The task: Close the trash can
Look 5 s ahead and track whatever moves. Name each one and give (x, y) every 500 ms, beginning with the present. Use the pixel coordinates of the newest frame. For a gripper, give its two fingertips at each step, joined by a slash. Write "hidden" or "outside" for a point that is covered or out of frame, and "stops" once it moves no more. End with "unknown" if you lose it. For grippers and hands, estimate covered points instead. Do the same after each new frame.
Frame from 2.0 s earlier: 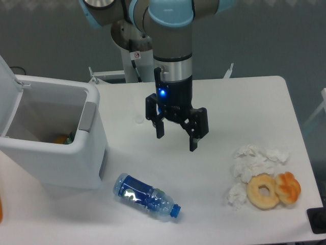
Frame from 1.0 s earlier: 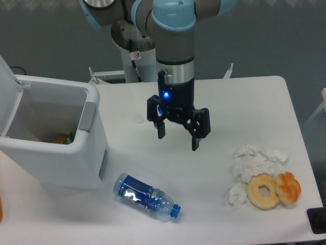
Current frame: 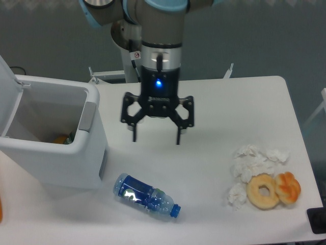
gripper: (178, 143)/(139, 140) (116, 125)/(72, 122) (50, 90)/outside outside outside outside outside outside outside outside outside

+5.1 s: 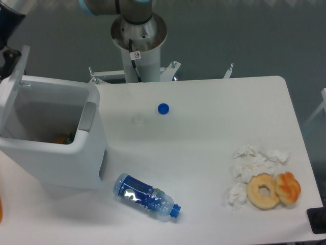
white trash can lid: (10, 91) (20, 97) (24, 102) (28, 106) (34, 107) (36, 108) (38, 110) (40, 111) stops
gripper: outside (3, 95)/outside (21, 100)/outside (37, 108)/outside (53, 112)/(15, 90) (56, 112)/(20, 90) (60, 112)/(24, 91) (65, 114)/(30, 93) (66, 115)/(31, 94) (66, 116)/(32, 96) (68, 116)/(33, 96)

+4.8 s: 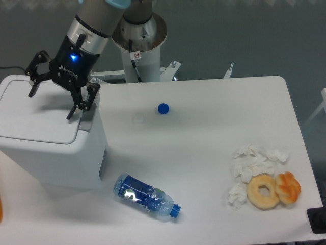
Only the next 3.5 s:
gripper: (68, 116)/(33, 96) (68, 117)/(33, 97) (69, 117)/(34, 97) (70, 117)/(36, 98) (69, 117)/(34, 97) (74, 114)/(38, 95) (132, 118)/(93, 104) (165, 124)/(129, 114)

